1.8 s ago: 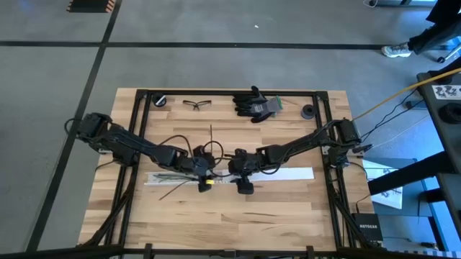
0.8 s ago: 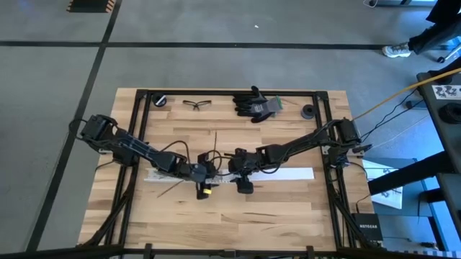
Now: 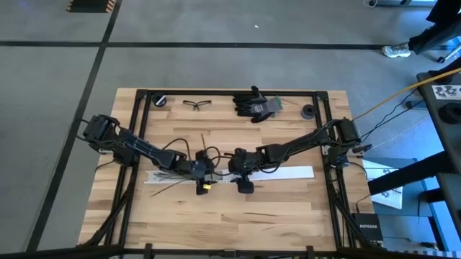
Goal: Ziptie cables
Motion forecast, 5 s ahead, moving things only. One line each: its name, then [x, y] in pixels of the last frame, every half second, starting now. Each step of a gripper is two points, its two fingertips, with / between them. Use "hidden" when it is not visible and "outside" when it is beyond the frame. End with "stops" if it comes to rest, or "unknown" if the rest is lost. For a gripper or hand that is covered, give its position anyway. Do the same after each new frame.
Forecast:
white duct cover: [267, 173] [265, 174] [263, 175] [259, 176] stops
black zip tie: [171, 186] [169, 188] [166, 191] [165, 191] [164, 191] [167, 192] [171, 189] [170, 195] [172, 201] stops
robot's left gripper: [216, 169]/[217, 182] [218, 172]/[219, 185] [218, 174]/[219, 184] [218, 174]/[219, 184] [219, 174]/[219, 184] [220, 171]/[220, 184] [202, 169]/[203, 183] [204, 173]/[205, 187] [209, 177]/[209, 187] stops
robot's right gripper: [232, 183]/[230, 173] [230, 184]/[228, 174] [228, 184]/[227, 174] [222, 183]/[222, 174] [217, 185]/[217, 175] [222, 185]/[220, 171] [229, 183]/[226, 167] [226, 183]/[223, 168] [226, 183]/[223, 167] [228, 188]/[226, 173] [228, 186]/[227, 174]

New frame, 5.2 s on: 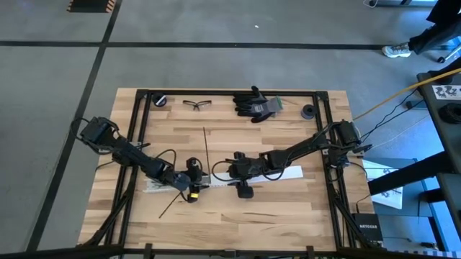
robot's left gripper: [209, 177]/[209, 186] [208, 177]/[209, 186] [208, 177]/[209, 186] [213, 173]/[214, 187] [202, 171]/[204, 184] [202, 170]/[204, 184] [202, 170]/[205, 184] [202, 169]/[205, 183] [201, 169]/[204, 183] [198, 168]/[200, 181] [197, 166]/[199, 178]
robot's right gripper: [228, 185]/[227, 175] [221, 186]/[220, 177] [217, 187]/[216, 177] [223, 186]/[221, 171] stops

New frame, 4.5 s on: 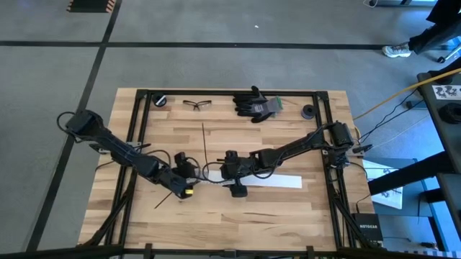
white duct cover: [255, 179] [255, 179] [255, 179] [256, 179] [258, 179] [258, 178] [257, 177] [251, 177] [245, 178] [240, 178] [241, 176]
black zip tie: [205, 150] [205, 150] [205, 150] [205, 150] [206, 152] [206, 152] [203, 152] [196, 154] [194, 158] [192, 162] [190, 164]
robot's left gripper: [198, 168]/[200, 181] [197, 166]/[199, 178] [198, 169]/[200, 182] [205, 171]/[205, 186] [209, 175]/[209, 185] [209, 175]/[209, 185] [209, 175]/[209, 184] [209, 175]/[209, 184] [209, 175]/[210, 184] [211, 173]/[211, 185] [208, 170]/[209, 183]
robot's right gripper: [223, 186]/[220, 170] [222, 186]/[220, 170] [222, 185]/[220, 170] [222, 185]/[220, 170] [223, 186]/[222, 170] [229, 185]/[228, 169] [229, 184]/[228, 174] [220, 184]/[220, 175] [212, 185]/[212, 176] stops

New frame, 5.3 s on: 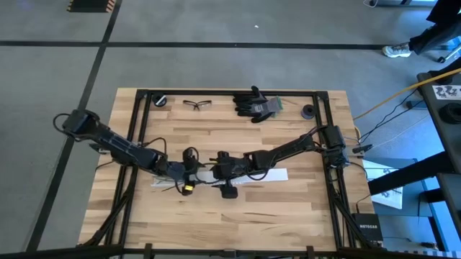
black zip tie: [187, 165] [182, 168] [179, 171] [177, 172] [179, 170] [182, 167] [184, 167] [183, 171] [182, 173] [181, 175] [181, 177]
black zip tie: [176, 186] [171, 185] [166, 196] [163, 202] [165, 200] [169, 198] [169, 199] [164, 205] [166, 210] [171, 215] [175, 219]
robot's left gripper: [206, 167]/[206, 181] [198, 163]/[199, 176] [187, 172]/[189, 186] [182, 176]/[183, 190] [183, 174]/[183, 188] [187, 167]/[187, 183] [195, 170]/[196, 184] [193, 176]/[193, 189] [198, 179]/[200, 192] stops
robot's right gripper: [212, 186]/[211, 172] [212, 186]/[210, 172] [215, 188]/[212, 174] [211, 196]/[210, 181] [218, 192]/[218, 178] [219, 196]/[218, 182] [219, 197]/[218, 182] [219, 197]/[218, 182] [219, 195]/[218, 180] [218, 195]/[217, 180] [222, 188]/[220, 173]

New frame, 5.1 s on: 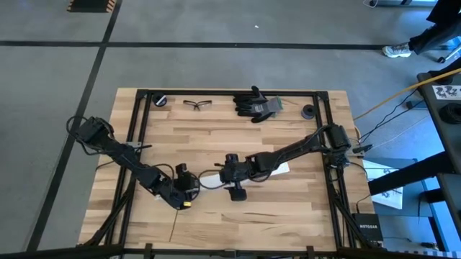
white duct cover: [244, 176] [243, 176] [238, 180] [237, 180] [237, 179] [238, 178] [238, 177] [239, 176] [239, 176] [237, 177] [231, 179]
black zip tie: [175, 219] [174, 219] [171, 222] [170, 220] [168, 211] [164, 204] [160, 203] [156, 201] [156, 201] [155, 202] [152, 206]
robot's left gripper: [198, 181]/[199, 191] [198, 182]/[199, 191] [198, 182]/[199, 192] [198, 182]/[199, 191] [195, 178]/[197, 192] [182, 174]/[185, 187] [185, 181]/[187, 194] [188, 181]/[189, 190] stops
robot's right gripper: [224, 188]/[222, 174] [222, 188]/[221, 178] [215, 190]/[214, 180] [213, 191]/[212, 181] [215, 193]/[214, 176] [218, 192]/[217, 175] [218, 192]/[216, 175] [217, 192]/[216, 175] [219, 192]/[216, 176] [218, 186]/[216, 177] [208, 190]/[207, 180]

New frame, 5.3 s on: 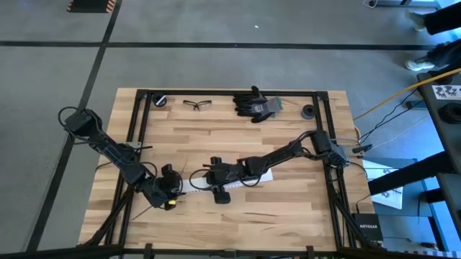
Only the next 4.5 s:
white slotted cable duct: [195, 186] [200, 183] [206, 184] stops
white duct cover: [227, 180] [232, 177] [239, 180] [242, 181] [242, 181] [243, 182] [241, 182] [236, 183] [234, 184] [236, 179]
bundle of thin cables: [194, 186] [199, 183] [204, 184] stops
black zip tie: [181, 173] [178, 177] [179, 179] [179, 181] [180, 182] [180, 183] [179, 184] [178, 184] stops
black zip tie: [150, 208] [158, 205] [163, 201] [163, 200] [162, 199] [163, 198] [162, 199] [161, 201] [161, 201] [167, 204]
robot's right gripper: [204, 190]/[203, 180] [206, 192]/[204, 178] [220, 189]/[217, 173] [219, 189]/[216, 173] [218, 188]/[216, 172] [224, 195]/[222, 179] [225, 191]/[224, 178] [218, 190]/[217, 181] [214, 191]/[213, 181] [212, 193]/[211, 177]

